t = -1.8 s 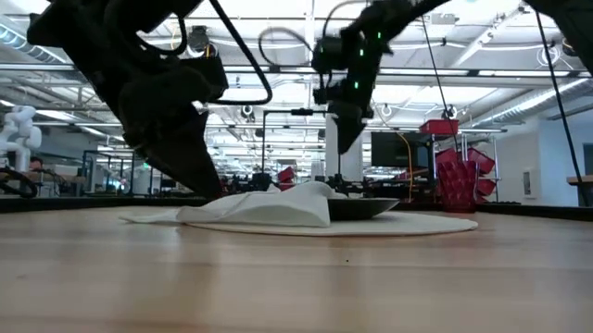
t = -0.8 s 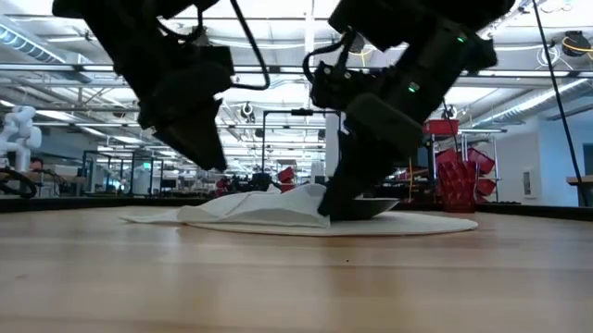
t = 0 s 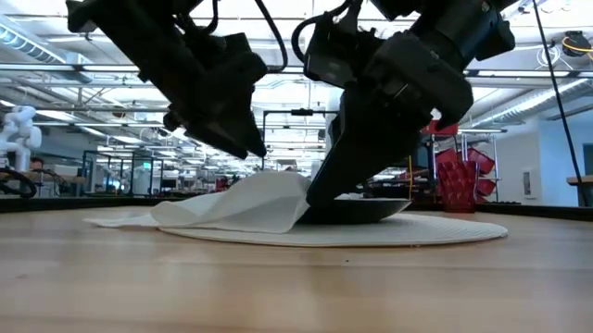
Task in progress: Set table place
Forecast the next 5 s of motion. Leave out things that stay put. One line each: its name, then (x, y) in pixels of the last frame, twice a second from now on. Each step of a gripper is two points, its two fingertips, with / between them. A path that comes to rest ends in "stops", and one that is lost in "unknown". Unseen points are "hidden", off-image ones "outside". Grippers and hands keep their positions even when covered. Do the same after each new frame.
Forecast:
white cloth napkin: (232, 207) (232, 209) (232, 209) (227, 203) (229, 208) (228, 211) (251, 210) (269, 204) (361, 190) (410, 203) (448, 223)
black shallow plate: (332, 211) (332, 211) (332, 211) (332, 211) (332, 211) (332, 211) (334, 211) (335, 211) hidden hidden (271, 197)
round white placemat: (332, 228) (332, 228) (332, 228) (332, 228) (332, 228) (332, 228) (333, 229) (334, 229) (334, 229) (313, 228) (288, 226)
robot's left gripper: (249, 158)/(265, 156) (249, 163)/(265, 163) (249, 166)/(265, 165) (248, 167)/(264, 166) (248, 167)/(264, 166) (247, 168)/(264, 167) (240, 172)/(256, 173) (232, 178)/(247, 180) (229, 191)/(244, 194) (227, 193)/(242, 196) (215, 196)/(228, 202)
robot's right gripper: (311, 198)/(309, 199) (337, 194)/(327, 183) (326, 207)/(316, 184) (295, 208)/(288, 192) (324, 239)/(311, 221) (312, 242)/(311, 241) (367, 204)/(367, 204) (374, 160)/(374, 160) (582, 85)/(582, 85) outside outside

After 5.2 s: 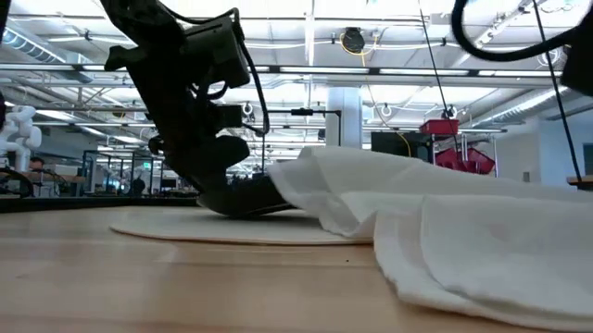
white cloth napkin: (463, 231) (461, 238) (459, 244) (460, 246) (461, 248) (468, 245) (468, 248) (468, 252) (463, 253) (457, 254) (467, 250)
black shallow plate: (271, 197) (267, 202) (264, 207) (261, 208) (258, 207) (296, 206) (292, 207) (288, 207) (262, 206) (237, 206) (221, 205)
round white placemat: (278, 226) (266, 225) (254, 224) (249, 223) (245, 222) (304, 220) (298, 221) (293, 221) (261, 221) (230, 220) (211, 220)
robot's left gripper: (207, 197)/(221, 205) (200, 190)/(213, 197) (183, 170)/(194, 176) (142, 188)/(155, 195) (103, 201)/(112, 215) (66, 186)/(74, 204) (176, 185)/(187, 187) (147, 222)/(159, 230) (91, 207)/(98, 222) stops
robot's right gripper: outside (476, 118)/(472, 119) (358, 170)/(358, 170) (344, 206)/(344, 206) (366, 219)/(366, 219) (395, 220)/(395, 220) (389, 215)/(389, 215) (413, 212)/(413, 212) (409, 203)/(409, 203) (385, 210)/(385, 210) (437, 234)/(437, 234)

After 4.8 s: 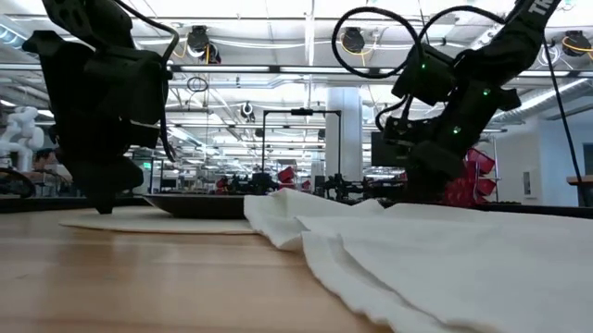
white cloth napkin: (454, 254) (486, 243) (486, 242) (486, 242) (486, 242) (485, 242) (482, 240) (463, 233) (434, 227) (410, 219) (395, 211)
robot's left gripper: (93, 205)/(101, 219) (91, 204)/(99, 218) (107, 190)/(113, 201) (175, 145)/(184, 143) (199, 142)/(209, 141) (203, 149)/(214, 149) (206, 148)/(217, 146) (214, 147)/(226, 143) (222, 171)/(234, 170) (231, 176)/(244, 175) (231, 176)/(244, 175)
robot's right gripper: (402, 224)/(402, 224) (488, 219)/(488, 219) (413, 175)/(413, 175) (390, 189)/(387, 192) (376, 214)/(375, 211) (369, 214)/(369, 213) (363, 203)/(363, 203) (348, 188)/(348, 188) (329, 145)/(329, 145) (319, 183)/(319, 183) (316, 152)/(316, 152)

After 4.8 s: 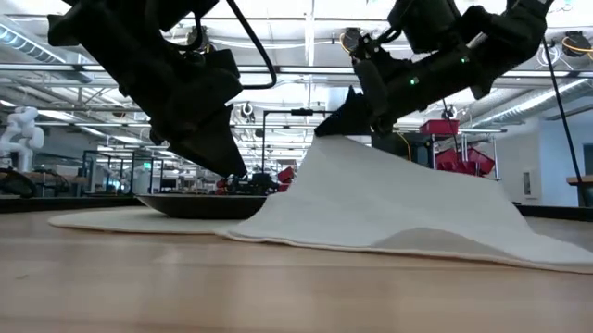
white cloth napkin: (394, 208) (397, 215) (400, 222) (403, 228) (397, 229) (394, 229) stops
robot's right gripper: (315, 134)/(315, 134) (310, 185)/(310, 185) (301, 194)/(302, 194) (308, 172)/(314, 172) (313, 215)/(319, 213) (316, 212)/(317, 212) (306, 197)/(306, 197) (315, 199)/(315, 199) (310, 216)/(316, 215) (309, 212)/(310, 211) (308, 212)/(310, 211)

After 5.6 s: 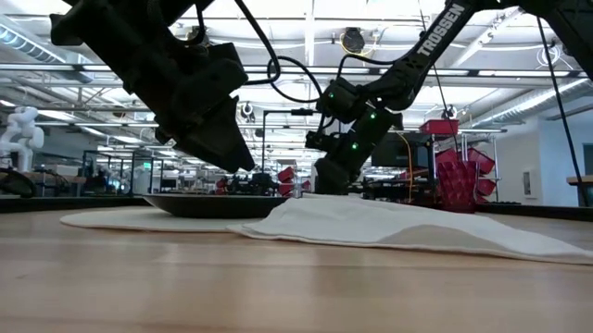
white cloth napkin: (392, 226) (392, 226) (392, 226) (389, 224) (375, 216) (387, 220) (387, 219) (385, 218) (474, 221) (486, 225) (486, 225)
robot's left gripper: (239, 171)/(252, 169) (242, 169)/(255, 166) (243, 169)/(255, 166) (243, 169)/(255, 166) (243, 169)/(255, 166) (243, 169)/(255, 166) (242, 169)/(255, 167) (244, 168)/(257, 164) (253, 163)/(268, 157) stops
robot's right gripper: (311, 207)/(313, 206) (309, 206)/(310, 205) (310, 214)/(311, 212) (309, 211)/(309, 211) (294, 167)/(294, 167) (324, 187)/(324, 187) (349, 187)/(351, 186) (398, 182)/(398, 183) outside (570, 164)/(562, 169) (577, 230)/(563, 231)

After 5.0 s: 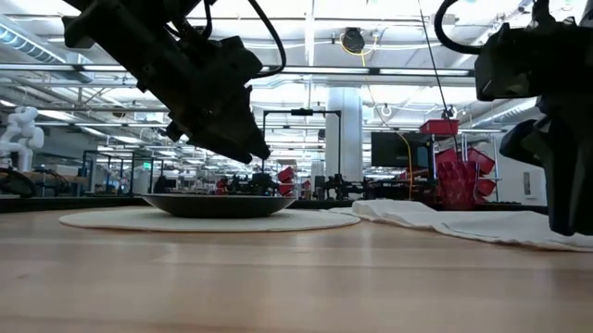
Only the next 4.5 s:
white cloth napkin: (486, 225) (486, 225) (486, 225) (491, 194) (477, 218) (480, 227) (480, 227) (480, 227) (480, 227) (489, 229)
robot's left gripper: (253, 162)/(267, 157) (253, 161)/(267, 157) (253, 161)/(268, 156) (253, 161)/(268, 156) (253, 161)/(267, 157) (253, 161)/(267, 157) (253, 163)/(267, 158) (276, 162)/(288, 153) (387, 159)/(408, 140) (394, 182)/(417, 171)
robot's right gripper: (577, 230)/(563, 231) (561, 245)/(548, 244) (555, 232)/(554, 232) (490, 117)/(490, 117) (446, 178)/(446, 178) (465, 218)/(465, 218) (476, 205)/(462, 206) outside/(582, 139) outside outside

